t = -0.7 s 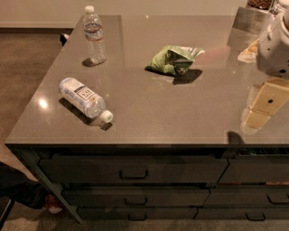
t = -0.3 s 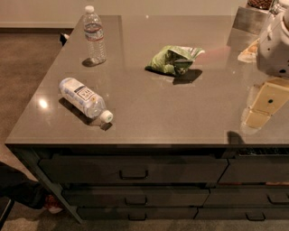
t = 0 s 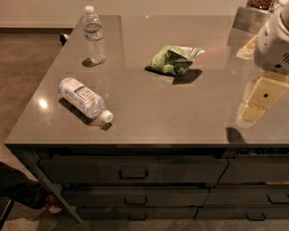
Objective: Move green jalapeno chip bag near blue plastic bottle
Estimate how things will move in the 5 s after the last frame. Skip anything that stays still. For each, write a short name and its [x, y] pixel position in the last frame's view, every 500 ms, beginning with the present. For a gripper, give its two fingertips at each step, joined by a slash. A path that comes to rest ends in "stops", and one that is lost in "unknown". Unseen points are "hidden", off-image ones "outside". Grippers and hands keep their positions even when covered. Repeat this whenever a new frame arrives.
green jalapeno chip bag: [173, 60] [173, 60] [173, 60] [173, 60] [173, 60] [173, 60] [172, 62] [168, 67] [159, 74] [149, 82] [137, 89]
robot gripper: [243, 124]/[238, 55] [228, 102]/[236, 45] [214, 85]/[232, 41] [199, 72]/[223, 41] [185, 68]/[210, 43] [172, 68]/[197, 46] [168, 69]/[185, 55] [168, 70]/[174, 64] [161, 75]/[166, 71] [153, 81]/[157, 77] [141, 88]/[145, 84]

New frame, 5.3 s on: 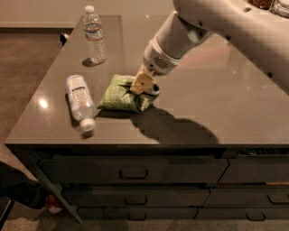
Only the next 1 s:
robot gripper: [133, 93]/[137, 89] [133, 94]/[139, 88] [131, 97]/[142, 85]

